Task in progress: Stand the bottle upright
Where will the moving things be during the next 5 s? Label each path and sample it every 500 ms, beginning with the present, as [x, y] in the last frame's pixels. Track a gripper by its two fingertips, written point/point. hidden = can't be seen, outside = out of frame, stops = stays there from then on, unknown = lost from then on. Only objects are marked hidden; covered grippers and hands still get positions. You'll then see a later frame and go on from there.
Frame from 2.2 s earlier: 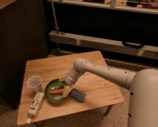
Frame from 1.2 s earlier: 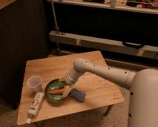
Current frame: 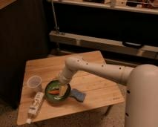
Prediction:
robot's right gripper: [58, 95]/[51, 81] [47, 100]/[30, 90] [33, 111]/[9, 107] [34, 113]/[11, 111] [35, 111]/[14, 108] [36, 110]/[17, 106] [37, 110]/[18, 105] [38, 110]/[20, 104] [40, 107]/[23, 100] [41, 102]/[24, 96] [42, 101]/[24, 97]

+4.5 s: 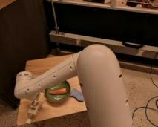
robot's right gripper: [41, 102]/[24, 96] [42, 101]/[24, 97] [41, 102]/[24, 98] [41, 102]/[25, 98] [42, 99]/[25, 94] [42, 102]/[24, 98] [34, 109]/[15, 106] [34, 109]/[16, 106] [34, 109]/[16, 106] [34, 109]/[16, 106] [35, 108]/[17, 105]

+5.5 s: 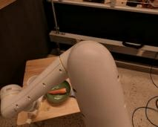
clear plastic bottle with white label: [36, 106] [36, 106] [36, 106] [36, 106] [36, 106] [36, 106] [35, 106] [35, 106] [34, 106] [34, 106] [35, 101]
robot's right gripper: [45, 109]/[27, 105] [47, 108]/[29, 104] [45, 103]/[27, 100] [43, 103]/[26, 101] [42, 104]/[24, 103] [40, 104]/[22, 103] [41, 105]/[23, 104] [40, 106]/[22, 105] [37, 106]/[28, 106] [33, 106]/[32, 106] [31, 100]/[30, 100]

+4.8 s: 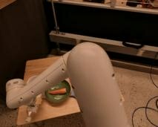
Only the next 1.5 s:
clear plastic bottle with white label: [34, 105] [36, 96] [53, 91] [73, 86]
robot's right gripper: [32, 103]/[31, 103] [34, 93]/[33, 93] [52, 87]/[51, 86] [75, 81]/[75, 80]

